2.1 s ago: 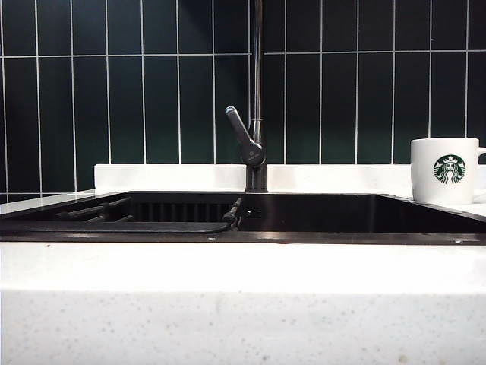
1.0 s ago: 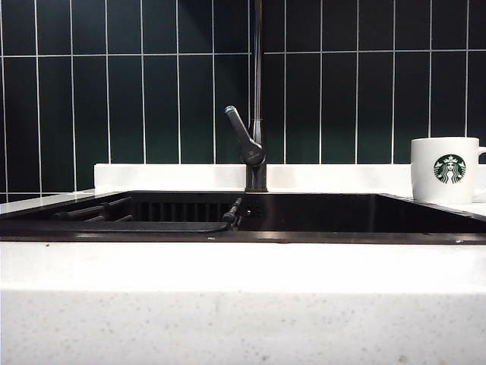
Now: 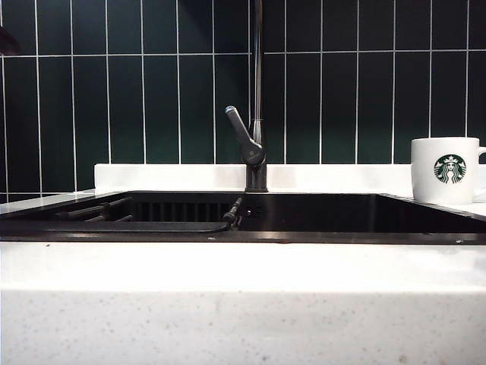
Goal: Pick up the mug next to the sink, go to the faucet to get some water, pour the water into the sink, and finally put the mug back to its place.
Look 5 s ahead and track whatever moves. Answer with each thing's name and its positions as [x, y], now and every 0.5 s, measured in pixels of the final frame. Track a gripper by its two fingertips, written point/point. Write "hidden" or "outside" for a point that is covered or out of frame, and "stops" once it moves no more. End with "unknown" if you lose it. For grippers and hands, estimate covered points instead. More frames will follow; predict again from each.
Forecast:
robot's left gripper: [16, 43]/[17, 43] [36, 82]/[45, 80] [53, 99]/[64, 96] [98, 98]/[109, 93] [142, 115]/[154, 111] [151, 104]/[163, 101] [151, 102]/[163, 99] [153, 102]/[164, 98] [153, 102]/[165, 98] [153, 102]/[165, 98] [153, 106]/[165, 102]
robot's right gripper: outside outside outside outside outside outside outside outside outside [477, 168]/outside [483, 172]/outside

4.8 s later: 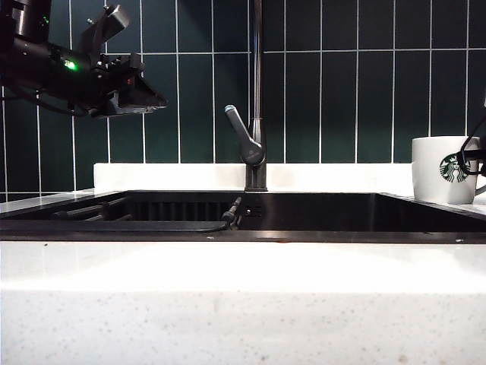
white Starbucks mug: [447, 170] [445, 167] [437, 135] [373, 96] [317, 75] [278, 60] [261, 54] [258, 55] [257, 54] [260, 54] [263, 59]
robot's left gripper: [153, 106]/[165, 102] [155, 106]/[166, 102] [160, 104]/[170, 100] [168, 84]/[178, 79] [188, 102]/[198, 98] [204, 118]/[215, 114] [222, 105]/[233, 102] [240, 99]/[248, 92] [240, 112]/[248, 105] [238, 116]/[246, 110] [222, 121]/[232, 117]
robot's right gripper: [480, 173]/outside outside [483, 127]/[484, 127] [402, 104]/[404, 104] [339, 64]/[341, 64] [308, 81]/[309, 81] [289, 75]/[291, 76] [288, 79]/[289, 80] [284, 79]/[286, 79] [285, 76]/[286, 76] [290, 78]/[292, 78]

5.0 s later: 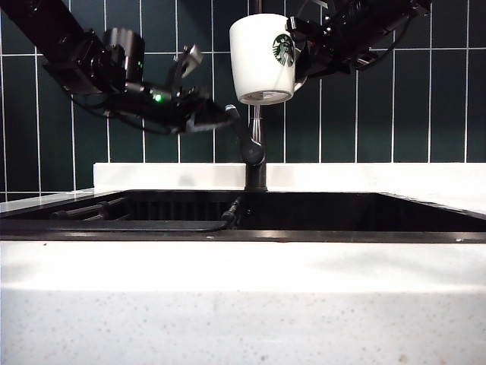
white Starbucks mug: [264, 59] [264, 61] [265, 63] [267, 66] [269, 67] [268, 65] [265, 63] [265, 63] [266, 67] [274, 76] [310, 108]
robot's left gripper: [222, 121]/[233, 117] [232, 102]/[239, 97] [236, 104]/[243, 99] [229, 96]/[238, 94] [231, 113]/[240, 111] [238, 114]/[244, 109] [234, 117]/[242, 113] [234, 117]/[243, 113] [229, 117]/[239, 113] [208, 105]/[222, 102] [174, 34]/[182, 30]
robot's right gripper: [290, 78]/[292, 78] [291, 81]/[292, 82] [291, 80]/[292, 80] [294, 81]/[296, 81] [294, 81]/[296, 82] [294, 78]/[296, 78] [289, 77]/[291, 78] [289, 78]/[291, 78] [290, 79]/[291, 79] [293, 80]/[295, 80] [322, 90]/[323, 89]

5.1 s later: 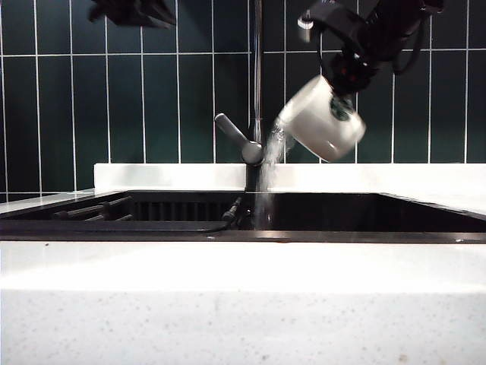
white Starbucks mug: [322, 118] [335, 132] [362, 130] [351, 126] [340, 129] [368, 120] [426, 122] [442, 137] [457, 144] [457, 160] [458, 163]
robot's left gripper: [166, 24]/[172, 21] [129, 30]/[130, 29] [69, 62]/[70, 62] [49, 98]/[49, 98] [45, 79]/[46, 79] [22, 24]/[22, 23] outside stops
robot's right gripper: [325, 94]/[326, 93] [332, 106]/[333, 104] [345, 101]/[345, 99] [318, 87]/[318, 85] [304, 94]/[304, 92] [373, 96]/[374, 94] [465, 109]/[467, 109] outside outside outside outside

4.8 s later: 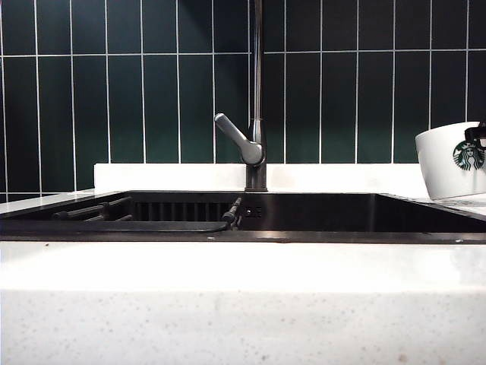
white Starbucks mug: [457, 160] [459, 167] [460, 171] stops

